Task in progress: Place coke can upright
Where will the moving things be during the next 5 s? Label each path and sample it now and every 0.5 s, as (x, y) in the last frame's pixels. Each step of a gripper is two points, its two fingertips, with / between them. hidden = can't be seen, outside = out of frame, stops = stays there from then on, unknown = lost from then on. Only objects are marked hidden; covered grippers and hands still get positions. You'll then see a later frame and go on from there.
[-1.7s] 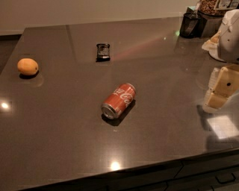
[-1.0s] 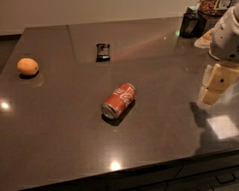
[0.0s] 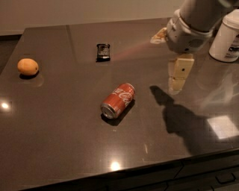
red coke can: (118, 101) (118, 101) (118, 101) (118, 101) (118, 101) (118, 101) (117, 101) (118, 97) (124, 88) (130, 80) (136, 72)
robot gripper: (152, 41)/(173, 92) (137, 48)/(166, 94) (123, 56)/(159, 97) (111, 64)/(152, 99) (108, 71)/(150, 101) (104, 76)/(149, 104) (108, 83)/(139, 103) (115, 85)/(131, 98) (122, 75)/(136, 89) (127, 65)/(143, 81) (131, 55)/(150, 73)

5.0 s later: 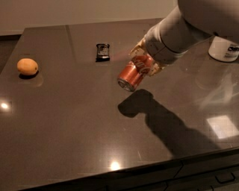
red coke can: (136, 72) (135, 67) (136, 67) (134, 68) (129, 70) (124, 72) (120, 76) (115, 79) (111, 80) (106, 81) (104, 83)
robot gripper: (131, 55)/(150, 73) (129, 50)/(147, 67) (128, 50)/(146, 66) (126, 52)/(144, 66) (119, 58)/(136, 66) (113, 62)/(127, 67) (109, 66)/(120, 67) (105, 70)/(114, 67) (101, 73)/(111, 68) (97, 75)/(107, 68) (94, 78)/(104, 69)

